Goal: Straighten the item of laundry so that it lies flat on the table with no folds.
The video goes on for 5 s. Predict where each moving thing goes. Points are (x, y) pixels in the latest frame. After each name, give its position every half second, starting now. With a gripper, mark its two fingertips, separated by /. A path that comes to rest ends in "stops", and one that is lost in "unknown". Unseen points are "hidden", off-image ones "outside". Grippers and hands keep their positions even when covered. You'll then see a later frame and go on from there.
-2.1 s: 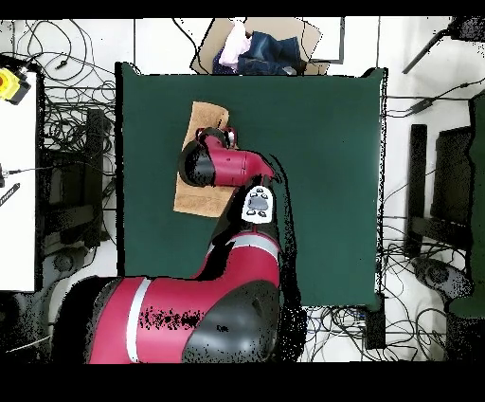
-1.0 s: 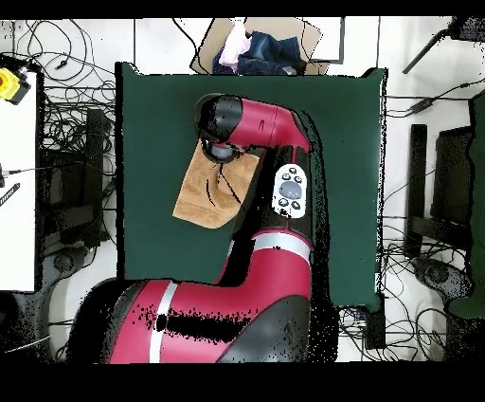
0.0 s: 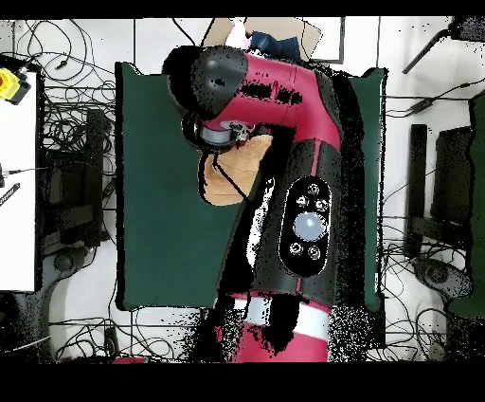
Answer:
tan towel: (231, 159) (225, 152) (222, 159) (255, 154) (285, 157) (287, 156) (284, 158) (293, 158) (315, 161) (319, 146) (311, 119)
gripper: (221, 144)/(221, 144) (215, 144)/(215, 144) (213, 144)/(213, 144) (269, 142)/(269, 142) (295, 146)/(295, 146) (291, 146)/(291, 146) (291, 151)/(291, 151) (318, 157)/(318, 157) (329, 159)/(329, 159) (324, 123)/(324, 123) (342, 93)/(342, 93)

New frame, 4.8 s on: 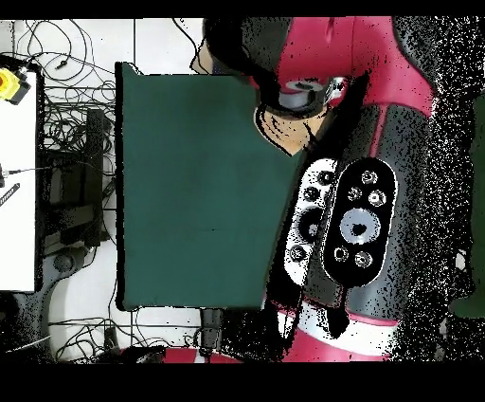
tan towel: (297, 119) (332, 119) (368, 123) (353, 129) (334, 133) (321, 135) (319, 134) (316, 134) (299, 136) (279, 141) (278, 142)
gripper: (327, 106)/(327, 106) (361, 84)/(361, 84) (399, 96)/(399, 96) (382, 113)/(382, 113) (332, 115)/(332, 115) (296, 122)/(296, 122) (282, 125)/(282, 125) (279, 120)/(279, 120) (263, 129)/(263, 129) (235, 135)/(235, 135) (250, 140)/(250, 140)

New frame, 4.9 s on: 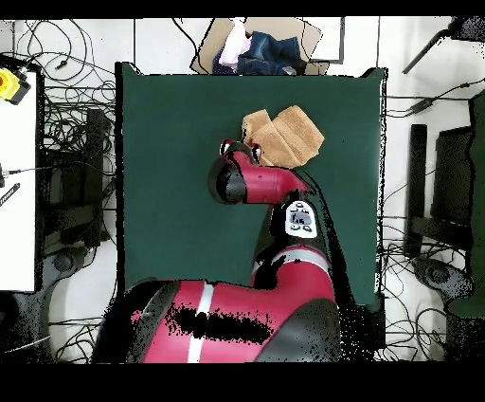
tan towel: (278, 142) (280, 144) (279, 146) (279, 146) (279, 148) (275, 151) (271, 154) stops
gripper: (244, 139)/(244, 139) (261, 140)/(261, 140) (255, 138)/(268, 140) (256, 138)/(268, 141) (259, 137)/(272, 140) (258, 160)/(271, 163) (270, 164)/(285, 169) (282, 142)/(297, 148) (289, 119)/(303, 124) (285, 104)/(297, 106) (288, 90)/(300, 90)

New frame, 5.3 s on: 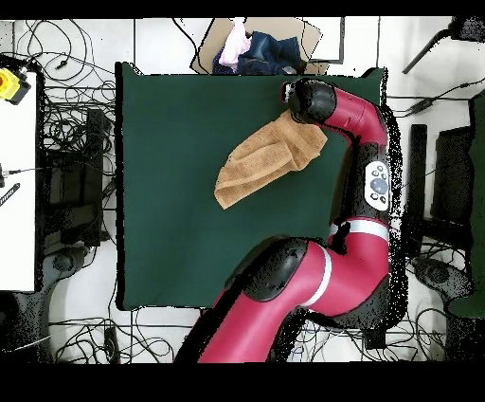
tan towel: (271, 154) (271, 154) (271, 154) (271, 154) (271, 154) (271, 154) (271, 153) (272, 148) (274, 136) (279, 119) (285, 103)
gripper: (288, 89)/(301, 89) (273, 100)/(286, 99) (266, 96)/(280, 94) (267, 94)/(281, 93) (258, 125)/(271, 125) (247, 151)/(260, 152) (249, 147)/(261, 148) (253, 131)/(265, 131) (255, 122)/(267, 122) (259, 103)/(272, 104) (268, 79)/(281, 81)

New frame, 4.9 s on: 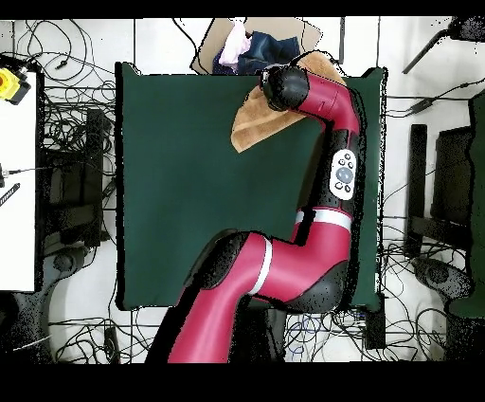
tan towel: (286, 99) (280, 115) (277, 122) (277, 122) (278, 117) stops
gripper: (269, 78)/(282, 78) (259, 106)/(271, 110) (255, 124)/(266, 128) (255, 124)/(266, 128) (255, 118)/(268, 122) (256, 117)/(268, 120) (256, 117)/(268, 119) (256, 117)/(268, 120) (256, 117)/(269, 119) (259, 117)/(268, 118) (264, 117)/(264, 117)

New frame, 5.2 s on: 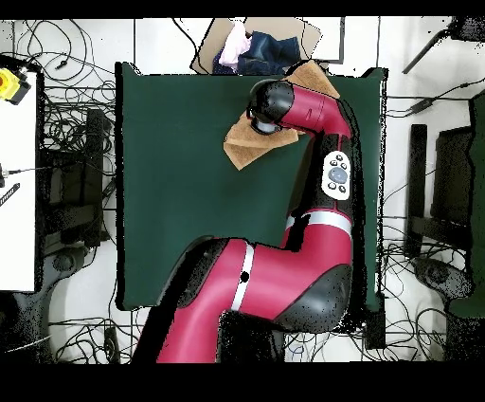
tan towel: (280, 115) (277, 123) (284, 131) (286, 132) (284, 133) (271, 139) (251, 140) stops
gripper: (264, 117)/(264, 117) (263, 122)/(263, 122) (271, 130)/(271, 130) (276, 134)/(276, 134) (275, 134)/(275, 134) (266, 137)/(266, 137) (255, 135)/(255, 135) (255, 128)/(255, 128) (250, 136)/(250, 136) (245, 136)/(245, 136) (252, 124)/(252, 124)

